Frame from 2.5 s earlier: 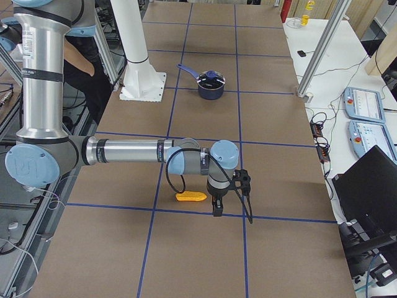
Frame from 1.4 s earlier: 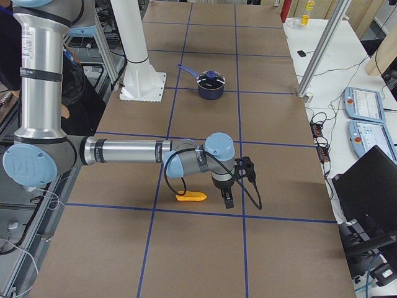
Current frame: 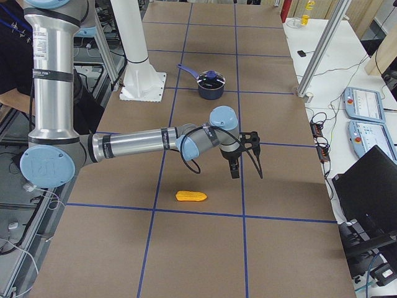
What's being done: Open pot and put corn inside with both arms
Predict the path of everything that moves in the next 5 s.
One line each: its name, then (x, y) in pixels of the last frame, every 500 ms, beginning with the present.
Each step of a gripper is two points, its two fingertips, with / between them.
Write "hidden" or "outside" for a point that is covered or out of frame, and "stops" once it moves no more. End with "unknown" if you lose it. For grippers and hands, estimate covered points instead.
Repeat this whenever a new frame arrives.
glass lid with blue knob: (211, 79) (211, 79) (211, 79) (211, 79) (211, 79) (211, 79) (212, 81) (213, 64) (214, 49) (212, 44) (210, 39)
robot's left gripper: outside/(235, 3) (236, 17)/(233, 23) (223, 39)/(222, 47) (213, 61)/(213, 70) (209, 71)/(209, 80) (210, 74)/(210, 83) (212, 75)/(212, 81) (215, 63)/(214, 69) (215, 43)/(213, 49) (215, 33)/(210, 38) (212, 33)/(207, 37)
robot's right gripper: (234, 157)/(237, 176) (230, 159)/(232, 178) (228, 161)/(230, 180) stops

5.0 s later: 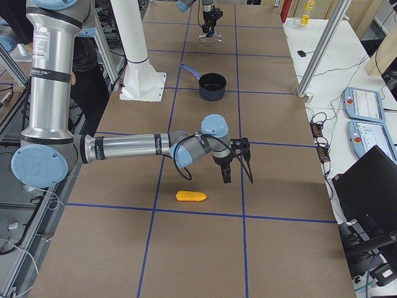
yellow corn cob: (191, 196) (191, 196) (191, 196) (191, 196) (191, 196) (191, 196) (191, 196) (198, 183) (212, 154) (227, 125) (226, 90)
robot's left gripper: (212, 34)/(207, 38) (211, 38)/(206, 41) (216, 31)/(210, 35) (226, 5)/(220, 10) outside outside outside outside outside outside outside
robot's right gripper: (226, 162)/(229, 180) (226, 162)/(229, 180) (226, 162)/(229, 180) (224, 163)/(227, 181) (212, 168)/(212, 187) (195, 180)/(195, 198) (192, 188)/(191, 204) (192, 189)/(192, 195) (205, 162)/(205, 168) (227, 123)/(227, 129) (228, 89)/(228, 94)

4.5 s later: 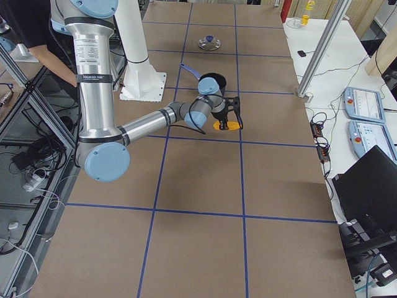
yellow corn cob: (227, 125) (226, 90) (217, 79) (214, 81) (213, 85) stops
robot's right gripper: (227, 123)/(227, 129) (228, 89)/(228, 94) (217, 77)/(216, 82) (213, 72)/(211, 82) (223, 71)/(221, 82) (247, 88)/(248, 101) (253, 132)/(258, 147) (225, 176)/(229, 196) (213, 190)/(215, 211) (216, 186)/(219, 207) (219, 183)/(220, 204)

